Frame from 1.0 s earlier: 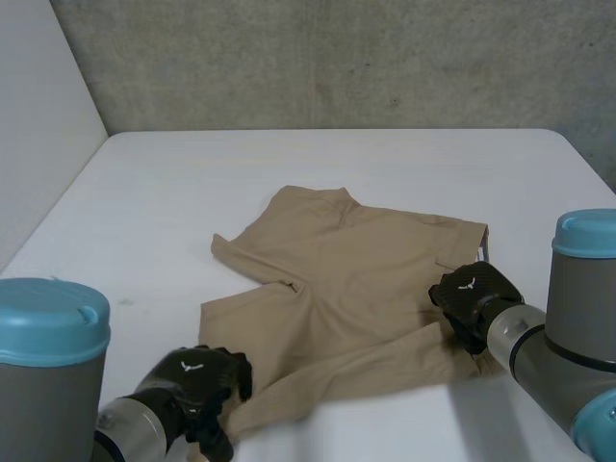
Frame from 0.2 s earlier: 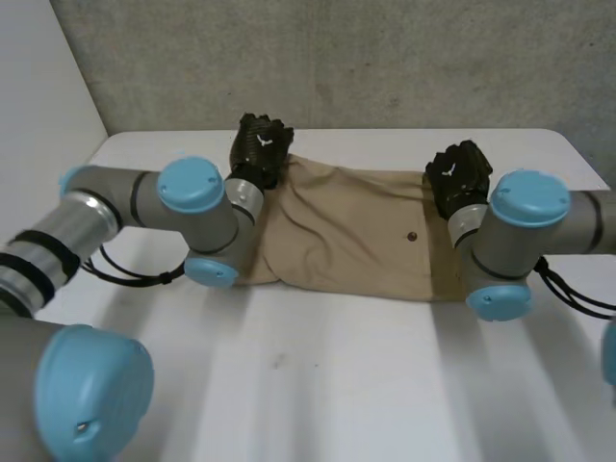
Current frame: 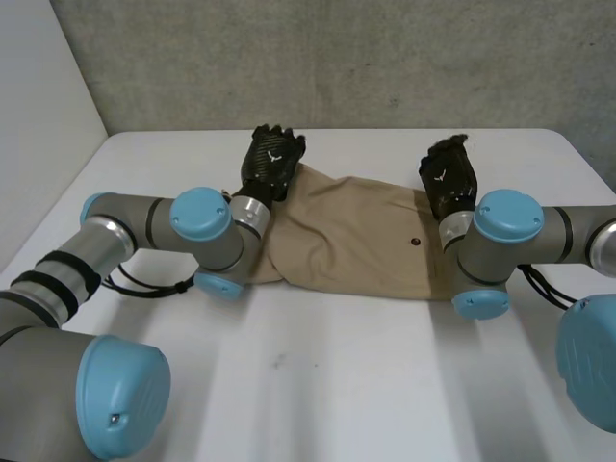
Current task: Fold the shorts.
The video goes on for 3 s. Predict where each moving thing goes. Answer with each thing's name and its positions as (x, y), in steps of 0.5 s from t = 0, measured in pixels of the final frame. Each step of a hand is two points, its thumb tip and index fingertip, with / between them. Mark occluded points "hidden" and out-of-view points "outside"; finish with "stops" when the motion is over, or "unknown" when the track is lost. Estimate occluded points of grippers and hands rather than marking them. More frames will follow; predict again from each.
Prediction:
tan shorts: (360, 236) (360, 239) (370, 242) (397, 250) (414, 258) (394, 265) (374, 273)
left robot hand: (290, 178)/(302, 143) (267, 217)/(285, 138) (250, 278)/(268, 199) (238, 288)/(256, 207) (237, 296)/(254, 214) (280, 296)/(293, 218) (323, 296)/(331, 222)
right robot hand: (432, 193)/(423, 166) (474, 218)/(457, 151) (488, 282)/(472, 233) (514, 239)/(496, 200) (523, 212)/(503, 178) (465, 245)/(446, 198) (407, 278)/(388, 217)

